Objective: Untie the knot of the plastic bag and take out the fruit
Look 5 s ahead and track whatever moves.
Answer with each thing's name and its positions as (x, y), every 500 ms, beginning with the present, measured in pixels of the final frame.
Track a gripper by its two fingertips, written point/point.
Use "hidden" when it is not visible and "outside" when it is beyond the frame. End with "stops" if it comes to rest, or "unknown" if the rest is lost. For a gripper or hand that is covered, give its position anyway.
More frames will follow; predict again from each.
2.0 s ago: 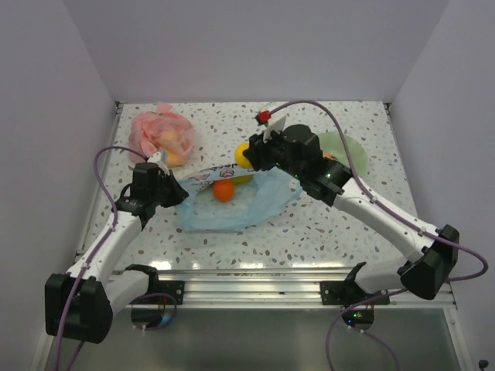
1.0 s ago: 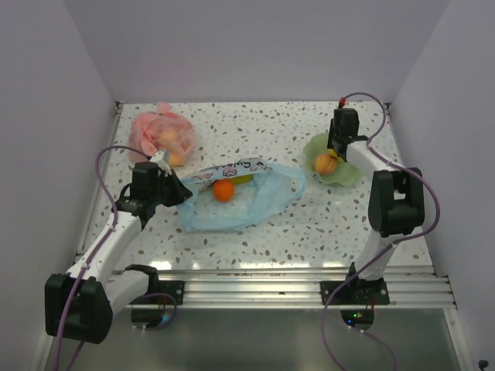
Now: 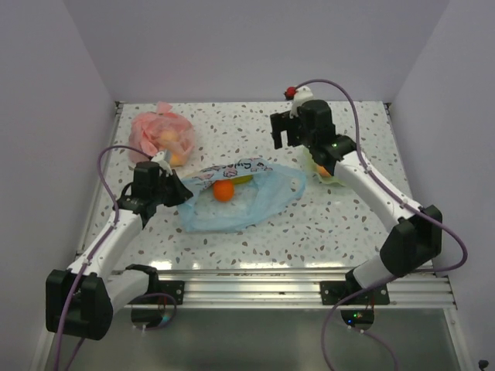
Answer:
light blue plastic bag: (238, 196) (238, 196) (238, 196) (238, 196) (238, 196) (239, 195) (240, 194) (240, 194) (240, 194) (248, 189) (254, 203)
orange: (224, 190) (224, 190) (224, 190) (222, 191) (230, 192) (295, 173) (339, 162) (344, 166) hidden (345, 166) (345, 166)
yellow lemon: hidden (204, 184) (204, 184) hidden hidden hidden (205, 183) (205, 183) (205, 183) (210, 185) (223, 211)
yellow-green starfruit: (240, 175) hidden hidden hidden hidden hidden (240, 175) (240, 175) (240, 175) (241, 176) (252, 188)
dark red plum: hidden hidden hidden hidden hidden hidden (219, 178) (219, 178) (219, 178) (221, 177) (236, 190)
robot's left gripper: (192, 194)/(192, 194) (191, 190)/(191, 190) (192, 190)/(192, 190) (198, 192)/(198, 192) (196, 192)/(196, 192) (195, 191)/(195, 191) (194, 190)/(194, 190) (194, 190)/(194, 190) (194, 190)/(194, 190) (216, 171)/(216, 171) (217, 199)/(217, 199)
robot's right gripper: (273, 135)/(298, 126) (229, 197)/(247, 182) (219, 200)/(239, 189) (214, 190)/(228, 183) (222, 193)/(236, 184) (270, 150)/(289, 142) (343, 156)/(361, 161) (337, 157)/(361, 165) (297, 145)/(323, 143) (256, 174)/(276, 158) (255, 186)/(272, 170)

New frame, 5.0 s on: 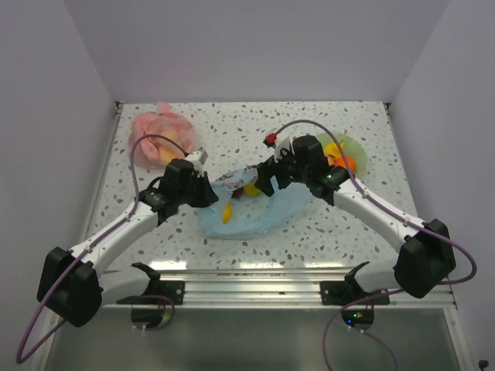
yellow lemon: (224, 212) (220, 207) (220, 207) (221, 206) (221, 204) (219, 204) (222, 201) (223, 203) (226, 208) (247, 194) (302, 156)
dark red plum: (236, 190) (234, 191) (234, 189) (234, 188) (234, 186) hidden hidden hidden hidden (233, 179) (233, 180)
robot's left gripper: (217, 197)/(217, 197) (210, 195)/(210, 195) (209, 190)/(209, 190) (210, 188)/(210, 188) (227, 174)/(227, 174) (218, 197)/(218, 197) (218, 182)/(218, 182) (222, 185)/(222, 185) (219, 187)/(219, 187) (215, 186)/(215, 186) (212, 190)/(212, 190)
robot's right gripper: (256, 185)/(272, 169) (238, 207)/(250, 194) (253, 186)/(273, 177) (235, 193)/(250, 181) (232, 215)/(247, 205) (224, 207)/(242, 196) (212, 199)/(232, 194) (207, 194)/(225, 193) (217, 198)/(230, 196) (232, 188)/(246, 181) (300, 143)/(317, 141)

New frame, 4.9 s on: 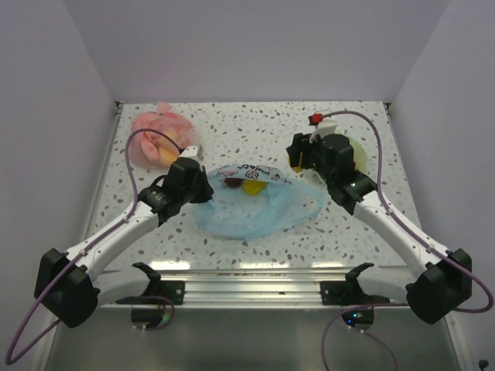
yellow lemon: (299, 161) (315, 140) (318, 141) stops
dark red plum: (233, 180) (233, 181) (233, 181) (233, 181) (234, 179) (235, 179) (236, 181) (237, 182) (237, 182) (237, 182) (240, 187)
robot's left gripper: (212, 190)/(212, 190) (212, 192)/(212, 192) (213, 194)/(213, 194) (214, 195)/(214, 195) (217, 190)/(217, 190) (221, 188)/(221, 188) (225, 191)/(225, 191) (227, 197)/(227, 197) (227, 198)/(227, 198) (224, 196)/(224, 196) (220, 192)/(220, 192)
robot's right gripper: (289, 148)/(306, 145) (310, 128)/(326, 130) (314, 132)/(333, 139) (311, 125)/(335, 131) (254, 171)/(277, 164) (239, 199)/(260, 194) (240, 190)/(261, 192) (246, 175)/(260, 180) (250, 174)/(264, 180) (251, 179)/(265, 183) (240, 191)/(252, 188)

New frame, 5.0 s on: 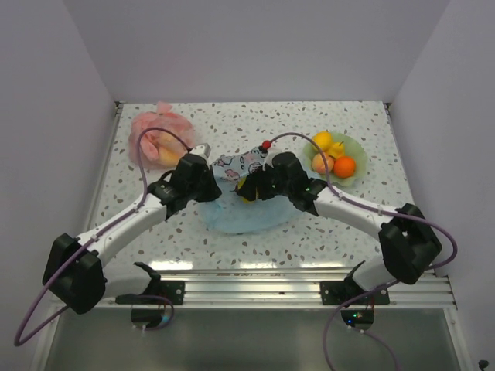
light blue plastic bag: (255, 192) (252, 186) (252, 187) (251, 187) (249, 189) (249, 189) (249, 189) (246, 192) (243, 193) stops
yellow-green starfruit: (247, 189) (251, 206) (251, 170) (306, 130) (337, 145) (336, 152) hidden (336, 154) stops
dark red plum: (241, 188) (240, 206) (235, 206) (233, 207) (231, 209) (230, 209) (230, 209) (230, 211) (230, 212) (230, 212) hidden
robot's left gripper: (220, 191)/(220, 191) (211, 173)/(211, 173) (205, 177)/(205, 177) (203, 183)/(203, 183) (201, 186)/(201, 186) (202, 187)/(202, 187) (203, 188)/(203, 188) (203, 195)/(203, 195) stops
robot's right gripper: (239, 192)/(252, 189) (246, 213)/(257, 206) (241, 187)/(251, 178) (293, 133)/(309, 128) (347, 140)/(355, 144) (351, 146)/(353, 148) (276, 151)/(289, 148) (233, 212)/(246, 200) (223, 217)/(240, 203) (222, 213)/(232, 206) (235, 200)/(247, 191)

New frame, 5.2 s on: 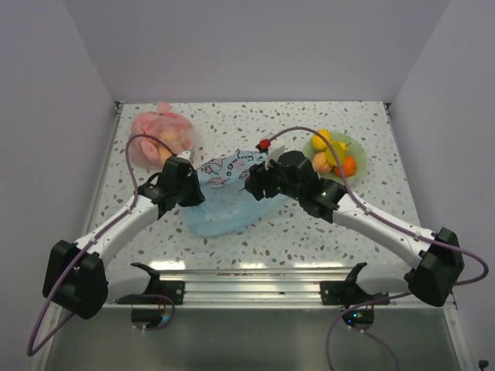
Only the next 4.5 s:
light blue plastic bag: (241, 192) (242, 192) (242, 192) (239, 193) (231, 197) (222, 202) (201, 208) (197, 215) (191, 214) (189, 214)
robot's left gripper: (203, 198)/(203, 198) (203, 195)/(203, 195) (200, 196)/(200, 196) (197, 195)/(197, 195) (183, 196)/(184, 196) (160, 204)/(181, 199) (150, 202)/(177, 198) (171, 201)/(197, 205) (125, 186)/(156, 182) (70, 210)/(99, 192)
robot's right gripper: (249, 184)/(262, 176) (317, 153)/(333, 154) (325, 163)/(339, 168) (324, 162)/(349, 172) (355, 140)/(386, 149) (375, 159)/(411, 167) (383, 178)/(420, 183) (303, 194)/(325, 182) (346, 172)/(379, 169) (396, 192)/(434, 201)

